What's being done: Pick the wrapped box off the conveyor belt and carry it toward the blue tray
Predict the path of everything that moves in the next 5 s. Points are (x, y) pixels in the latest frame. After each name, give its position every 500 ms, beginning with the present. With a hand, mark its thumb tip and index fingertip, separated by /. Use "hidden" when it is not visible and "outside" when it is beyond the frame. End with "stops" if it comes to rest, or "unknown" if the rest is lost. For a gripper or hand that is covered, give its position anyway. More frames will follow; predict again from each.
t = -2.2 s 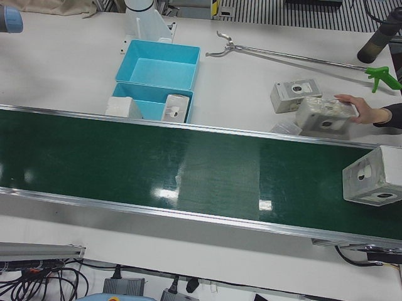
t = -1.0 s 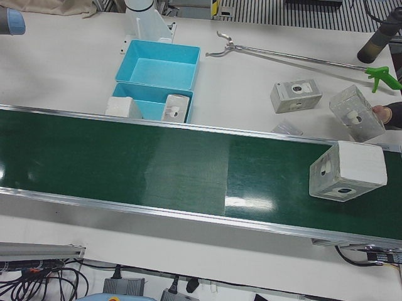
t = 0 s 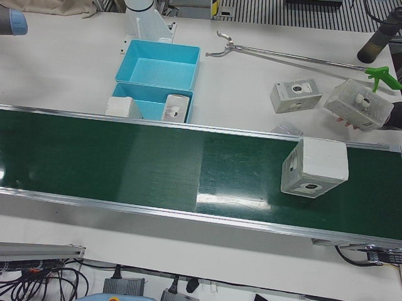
large white wrapped box: (315, 167) (300, 166) (285, 164) (270, 162) (253, 160) (237, 158) (220, 156) (208, 155) (191, 153) (174, 151) (161, 150)
gray plastic-wrapped printed box: (359, 105) (359, 108) (360, 110) (361, 113) (360, 113) (358, 112) (357, 112) (358, 113) (358, 114) (359, 113) (362, 108)
human hand on the right: (374, 107)/(337, 120) (375, 106)/(342, 119) (376, 106)/(346, 118) (377, 105)/(350, 117) (377, 106)/(351, 116) (376, 107)/(352, 116) stops

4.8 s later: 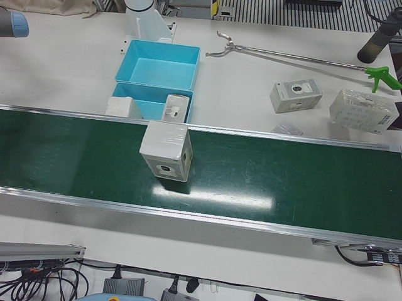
large white wrapped box: (166, 150) (151, 149) (135, 147) (119, 145) (108, 144) (96, 143) (84, 141) (68, 139) (52, 137) (37, 135) (26, 134)
gray plastic-wrapped printed box: (364, 112) (359, 102) (355, 93) (350, 84) (338, 97) (326, 111) (318, 123) (332, 121) (347, 120) (356, 119) (356, 119)
human hand on the right: (380, 107)/(356, 115) (377, 103)/(352, 114) (375, 100)/(348, 113) (372, 96)/(344, 112) (363, 111)/(341, 112) (354, 126)/(338, 112) (348, 138)/(338, 111) (357, 133)/(348, 109) (366, 128)/(359, 106) (372, 124)/(365, 105) (372, 124)/(365, 105)

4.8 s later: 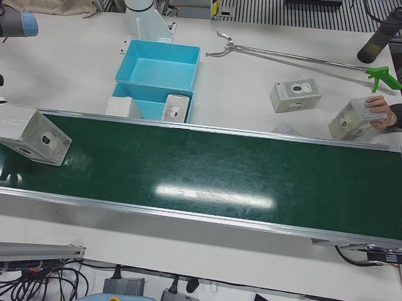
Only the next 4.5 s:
large white wrapped box: (29, 134) (19, 133) (10, 131) (0, 129) (7, 115) (22, 100) (73, 87) (124, 73) (138, 84) (151, 97)
gray plastic-wrapped printed box: (356, 119) (356, 119) (356, 119) (356, 119) (354, 111) (356, 104) (379, 99) (401, 94) (401, 98) (401, 102)
left robot hand: (6, 100)/(0, 134) outside outside outside outside (8, 92)/(17, 115) (56, 78)/(70, 99) (104, 64)/(123, 83) (114, 67)/(126, 89) (123, 70)/(126, 97)
human hand on the right: (372, 124)/(365, 105) (372, 124)/(365, 105) (371, 124)/(365, 105) (371, 124)/(364, 105) (371, 113)/(353, 112) (372, 102)/(345, 117) (377, 99)/(359, 113) (383, 96)/(373, 108) (391, 95)/(380, 108) (400, 95)/(387, 107)

